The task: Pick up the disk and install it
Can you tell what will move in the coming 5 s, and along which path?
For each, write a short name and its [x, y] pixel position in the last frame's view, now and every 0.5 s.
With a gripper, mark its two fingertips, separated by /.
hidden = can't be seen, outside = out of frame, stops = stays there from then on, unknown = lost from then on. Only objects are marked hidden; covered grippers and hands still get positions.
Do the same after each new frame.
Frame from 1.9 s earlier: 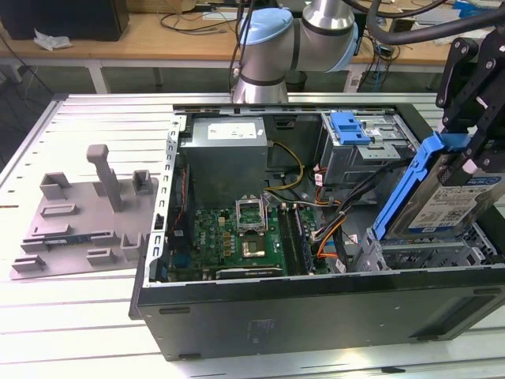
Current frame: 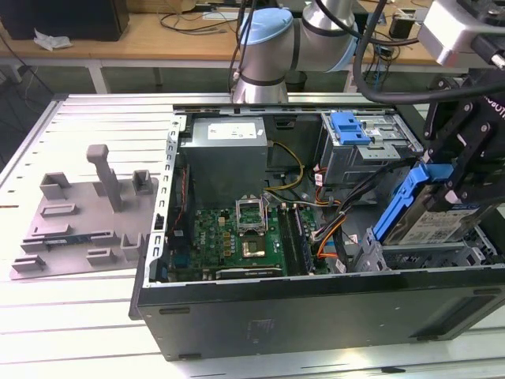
hard disk in blue caddy: [432, 212] [426, 221] [420, 230] [414, 240] [409, 249] [406, 253] stops
gripper: [422, 188]/[433, 208] [421, 189]/[432, 210] [419, 182]/[436, 216] [419, 182]/[436, 216] [419, 182]/[436, 216] [419, 182]/[436, 216] [418, 182]/[436, 215] [411, 173]/[430, 201] [402, 157]/[420, 181] [402, 149]/[419, 172] [406, 150]/[421, 172]

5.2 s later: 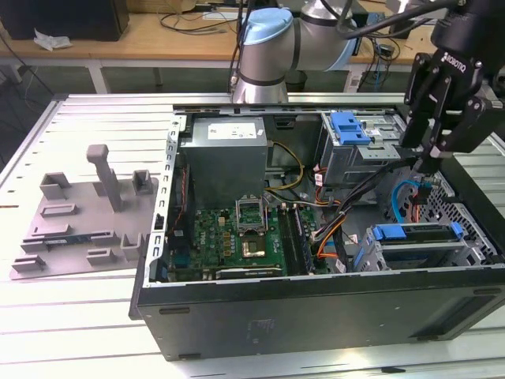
gripper: [407, 150]/[422, 173] [417, 153]/[433, 175] [427, 154]/[445, 173] [437, 154]/[456, 171] [434, 149]/[453, 164] [434, 150]/[453, 164] [430, 153]/[445, 167] [429, 154]/[442, 168] [429, 154]/[442, 168] [432, 156]/[444, 170] [431, 159]/[444, 173]

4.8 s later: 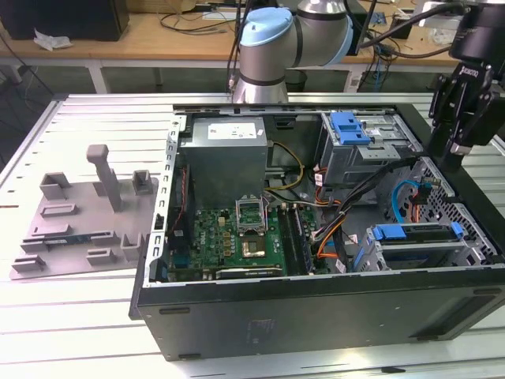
gripper: [431, 158]/[444, 172] [430, 162]/[443, 176] [428, 172]/[436, 181] [427, 174]/[435, 183] [427, 177]/[435, 186] [427, 180]/[435, 189] [427, 179]/[432, 185] [425, 181]/[431, 187] [426, 184]/[428, 186] stops

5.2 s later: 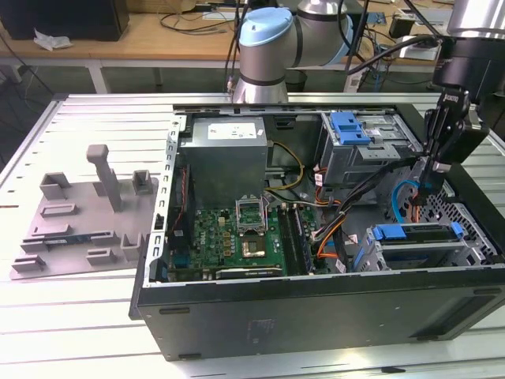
gripper: [428, 186]/[429, 188] [430, 184]/[432, 186] [432, 189]/[434, 191] [438, 201]/[440, 203] [436, 201]/[438, 203] [436, 200]/[437, 203] [436, 199]/[437, 202] [434, 200]/[436, 203] stops

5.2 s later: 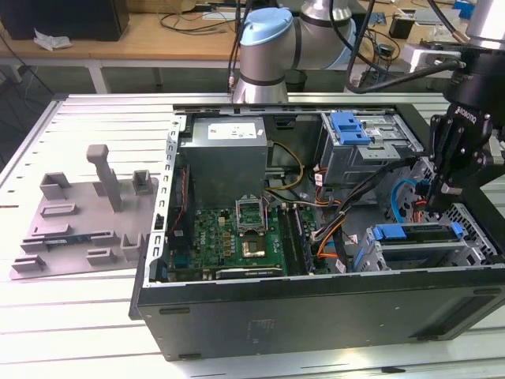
gripper: [433, 203]/[435, 206] [433, 203]/[434, 206] [435, 205]/[437, 208] [436, 205]/[438, 209] [437, 205]/[439, 209] [436, 204]/[438, 208] [435, 205]/[437, 209] [437, 211]/[439, 215] [438, 214]/[440, 219] stops

